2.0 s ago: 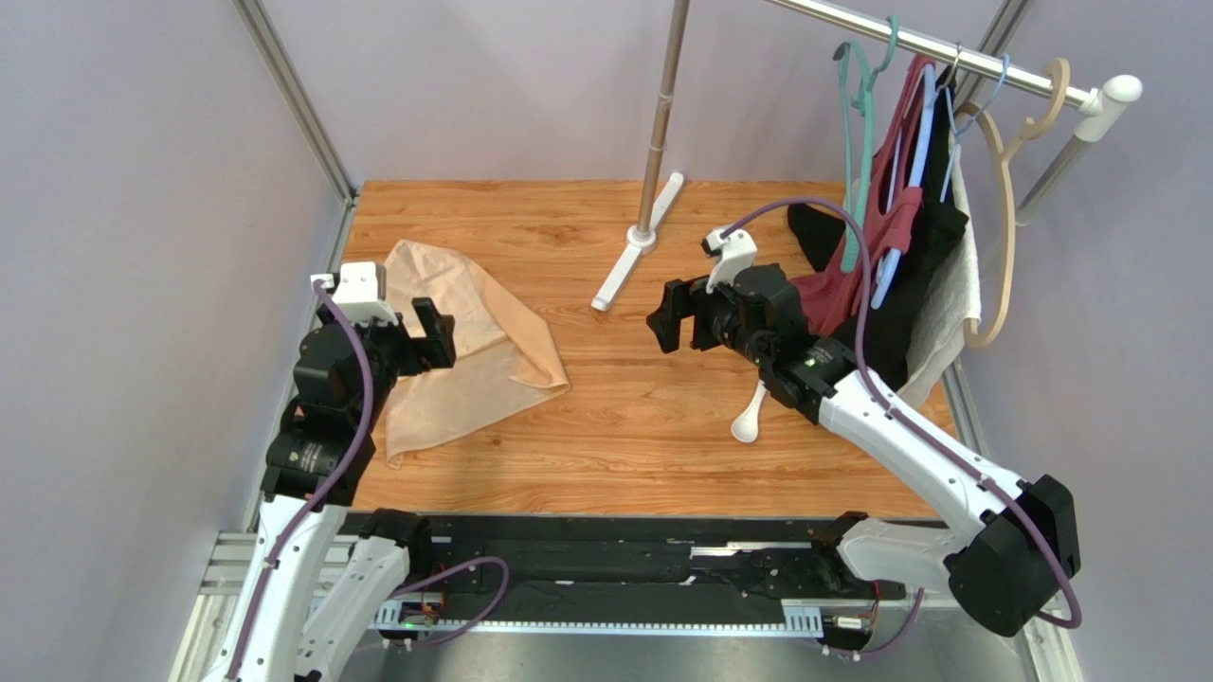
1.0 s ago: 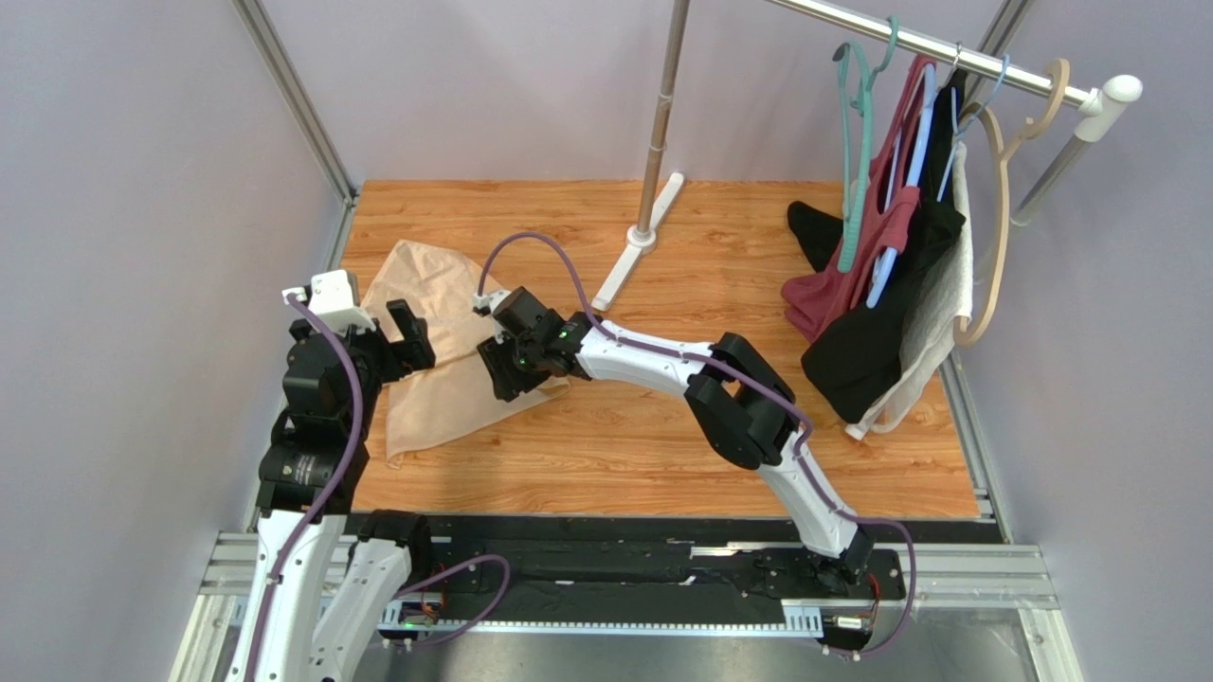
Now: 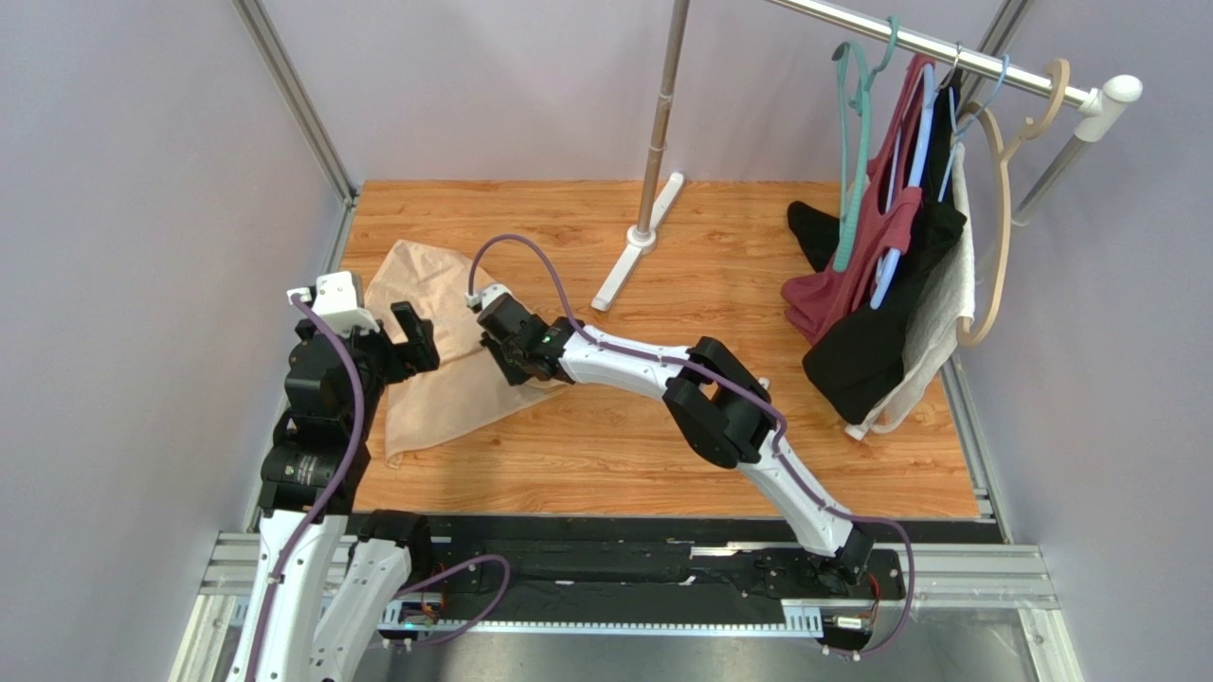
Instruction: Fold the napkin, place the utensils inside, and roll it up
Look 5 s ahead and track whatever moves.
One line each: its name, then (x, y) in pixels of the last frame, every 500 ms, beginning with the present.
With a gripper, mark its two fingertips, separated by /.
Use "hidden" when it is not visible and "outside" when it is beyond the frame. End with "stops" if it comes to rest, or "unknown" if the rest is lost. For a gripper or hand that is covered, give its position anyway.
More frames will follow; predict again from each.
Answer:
peach cloth napkin: (461, 350) (461, 350) (472, 352) (471, 352) (470, 352) (471, 353) (479, 357) (493, 350) (493, 349) (494, 337) (500, 321)
robot's left gripper: (369, 331)/(426, 320) (370, 331)/(426, 320) (415, 324)/(466, 318) (396, 293)/(440, 275) (418, 292)/(456, 274) (411, 281)/(447, 262) (410, 269)/(445, 249) (429, 250)/(460, 232) (437, 278)/(471, 260) (438, 277)/(469, 256) (439, 257)/(468, 234)
robot's right gripper: (512, 371)/(515, 369) (514, 359)/(514, 359) (604, 327)/(609, 326) (506, 372)/(532, 360) (483, 418)/(506, 406) (500, 428)/(523, 417) (536, 422)/(562, 413) (548, 417)/(575, 404) (491, 444)/(514, 429) (526, 421)/(550, 412) (559, 379)/(585, 374)

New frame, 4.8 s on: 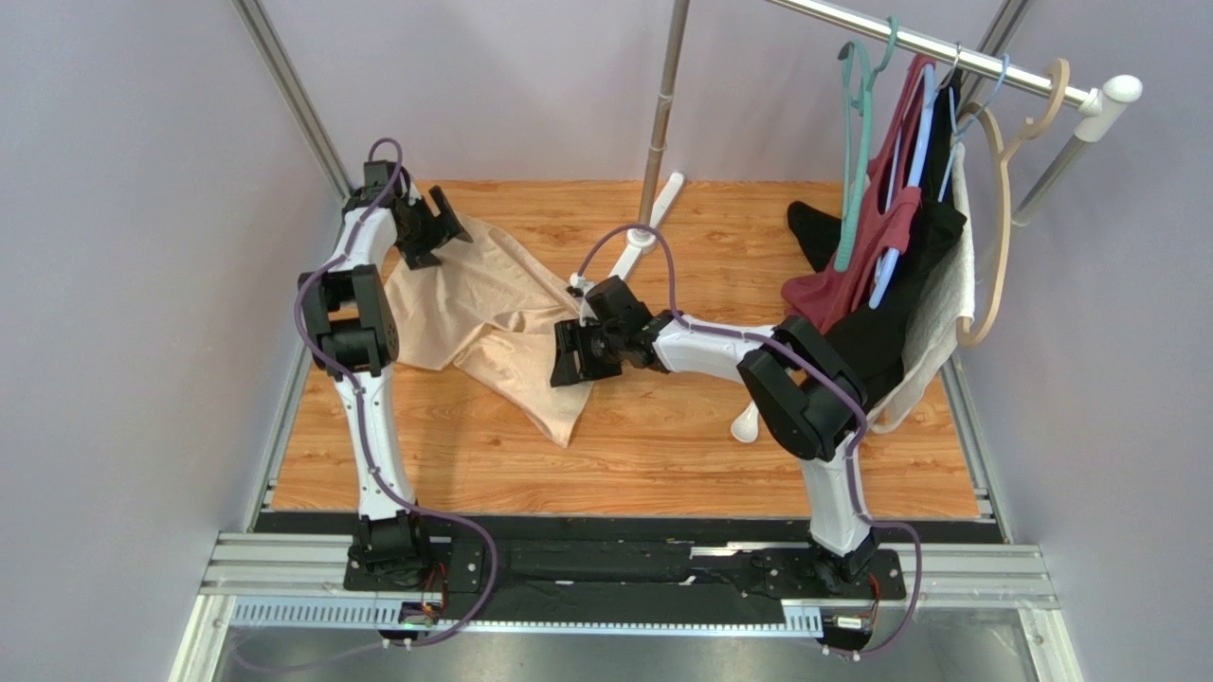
peach cloth napkin: (497, 318) (506, 328) (505, 328) (501, 325) (500, 324) (499, 331) (503, 360) stops
robot's left gripper: (439, 261)/(469, 239) (437, 255)/(466, 233) (444, 230)/(477, 212) (410, 232)/(452, 215) (395, 295)/(438, 276) (368, 314)/(413, 292) (357, 345)/(401, 325) (336, 369)/(381, 352) (351, 389)/(387, 375) (382, 378)/(382, 378) (337, 316)/(366, 305)
robot's right gripper: (554, 383)/(580, 378) (577, 399)/(604, 394) (554, 453)/(581, 436) (539, 464)/(562, 445) (538, 449)/(554, 436) (544, 452)/(544, 452) (544, 501)/(544, 501) (536, 423)/(550, 410) (562, 395)/(578, 385) (583, 372)/(604, 365) (583, 366)/(604, 360)

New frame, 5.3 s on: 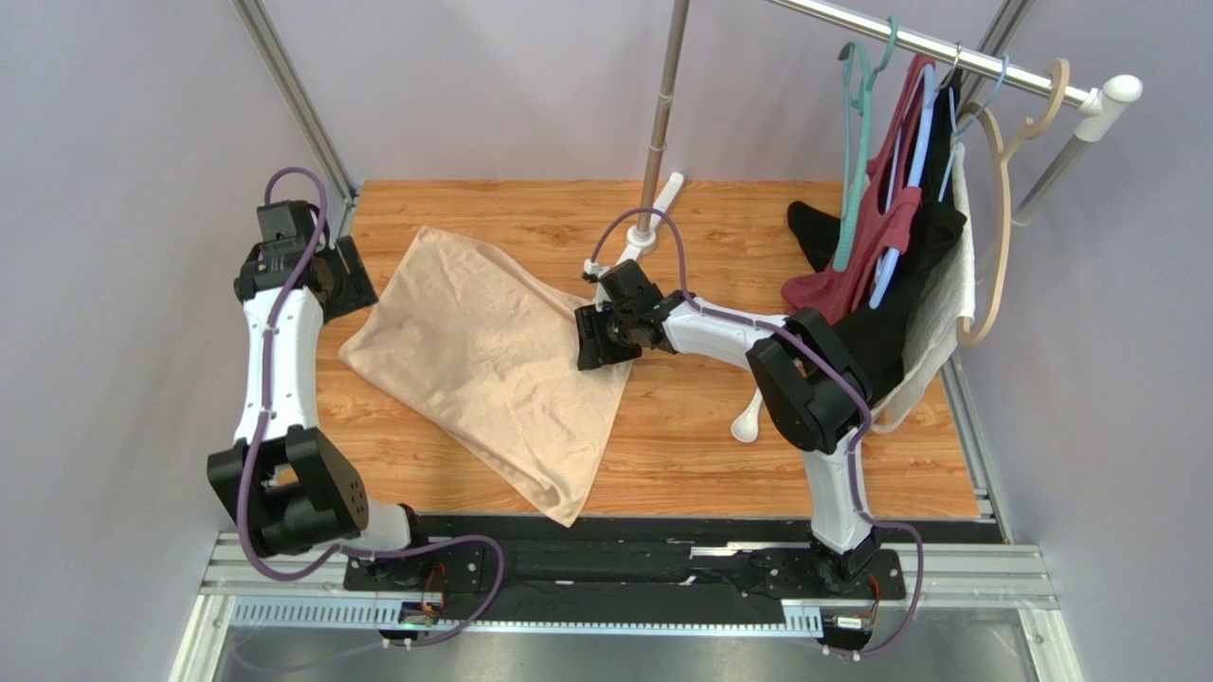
peach cloth napkin: (502, 364) (502, 364) (502, 364) (502, 364) (502, 364) (506, 361) (531, 344) (556, 341) stops
robot's left gripper: (326, 318)/(366, 302) (368, 335)/(403, 317) (436, 327)/(466, 312) (439, 323)/(469, 307) (443, 320)/(471, 304) (443, 319)/(471, 303) (431, 321)/(462, 306) (381, 354)/(415, 331) (399, 372)/(424, 351) (411, 350)/(416, 346) (420, 338)/(420, 338)
robot's right gripper: (583, 365)/(604, 360) (583, 356)/(613, 346) (614, 324)/(645, 323) (593, 320)/(618, 324) (591, 321)/(615, 325) (594, 322)/(595, 322) (650, 267)/(650, 267) (607, 299)/(640, 289) (535, 412)/(562, 392) (488, 448)/(510, 424) (485, 449)/(508, 427)

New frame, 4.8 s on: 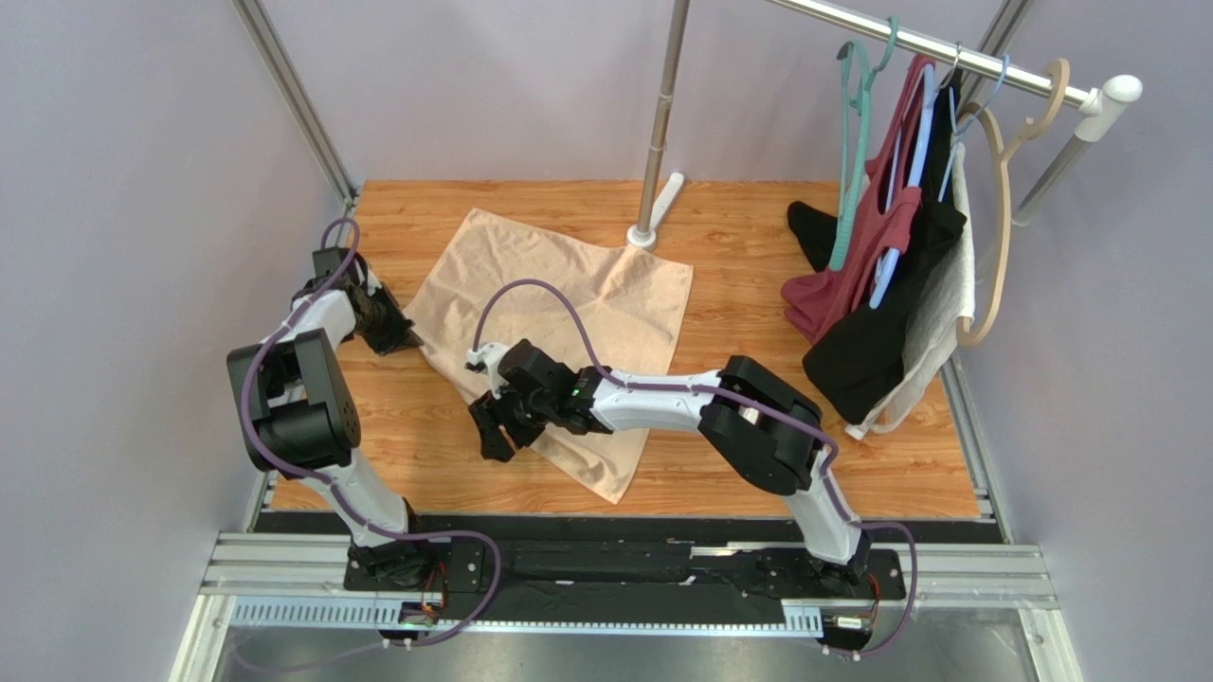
peach cloth napkin: (557, 341) (557, 341) (557, 341) (557, 341) (557, 341) (541, 361) (529, 375) stops
robot's left gripper: (419, 342)/(419, 342) (419, 328)/(419, 328) (427, 325)/(427, 325) (430, 323)/(430, 323) (425, 321)/(431, 316) (400, 311)/(423, 296) (394, 311)/(417, 295) (389, 305)/(416, 292) (426, 341)/(456, 322) (367, 412)/(388, 376) (355, 435)/(369, 397)
robot's right gripper: (485, 453)/(506, 431) (487, 441)/(510, 419) (468, 423)/(491, 401) (460, 400)/(478, 385) (469, 398)/(469, 398) (454, 448)/(454, 448) (448, 450)/(448, 450) (463, 430)/(483, 418) (557, 406)/(580, 399) stops

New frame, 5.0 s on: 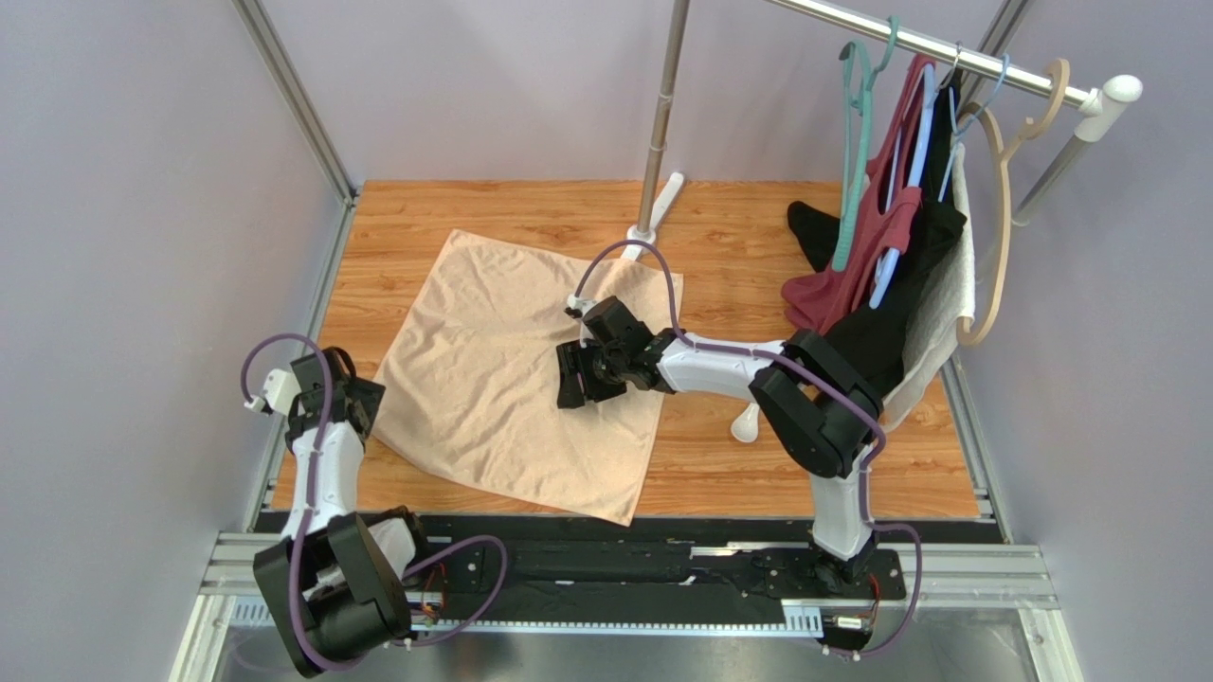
robot's left gripper: (354, 436)/(368, 399) (366, 435)/(374, 414) (350, 391)/(350, 390) (341, 409)/(363, 371) (381, 307)/(412, 287) (398, 311)/(426, 293) (403, 308)/(430, 292) stops
robot's right gripper: (560, 404)/(584, 396) (559, 403)/(583, 396) (561, 404)/(585, 396) (567, 401)/(592, 393) (645, 287)/(672, 286) (668, 283)/(691, 282) (671, 281)/(691, 280) (672, 277)/(689, 276) (665, 277)/(679, 275) (675, 274)/(675, 274) (681, 261)/(681, 261)

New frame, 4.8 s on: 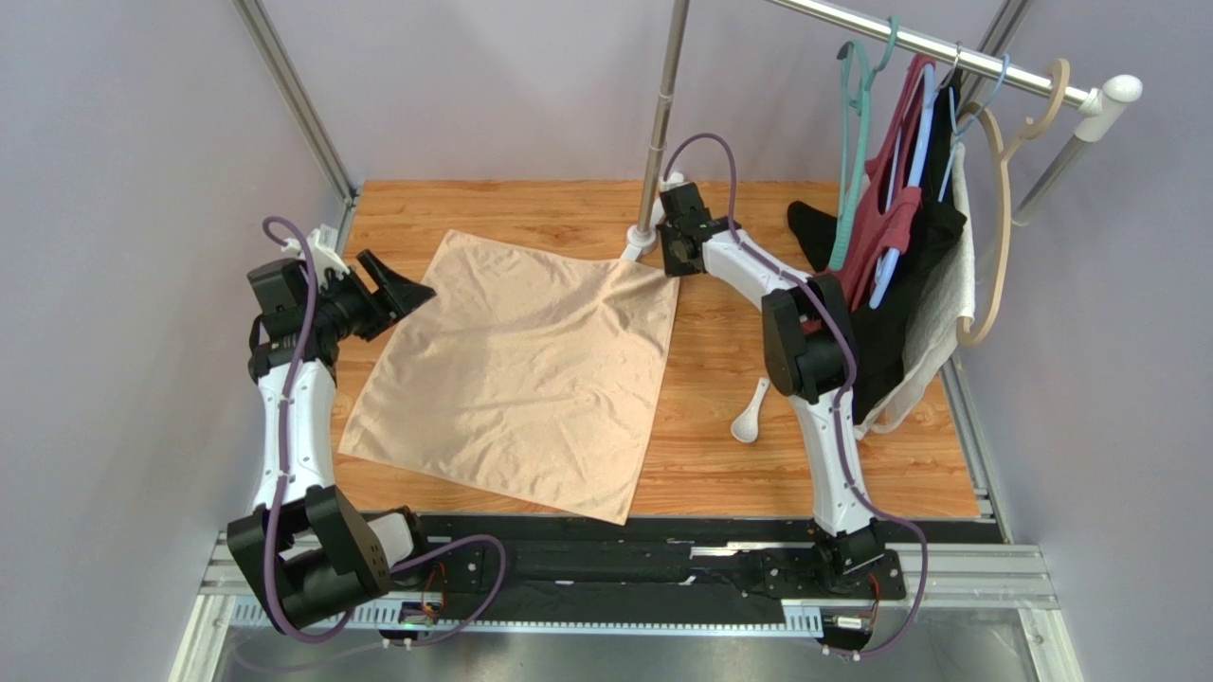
peach cloth napkin: (517, 375) (519, 371) (506, 382) (484, 396) (477, 401) (470, 406) (460, 411) (448, 417) (458, 413) stops
robot's left gripper: (407, 308)/(431, 290) (407, 308)/(431, 291) (409, 308)/(432, 291) (406, 306)/(429, 289) (397, 310)/(423, 293) (326, 314)/(365, 291) (323, 294)/(363, 272) (350, 301)/(387, 280) stops
robot's right gripper: (681, 270)/(681, 270) (674, 255)/(674, 255) (554, 306)/(554, 306) (459, 378)/(459, 378) (424, 383)/(424, 383) (397, 407)/(397, 407) (385, 415)/(385, 415) (357, 426)/(365, 420) (466, 388)/(498, 371) (537, 357)/(559, 346) (544, 377)/(559, 368)

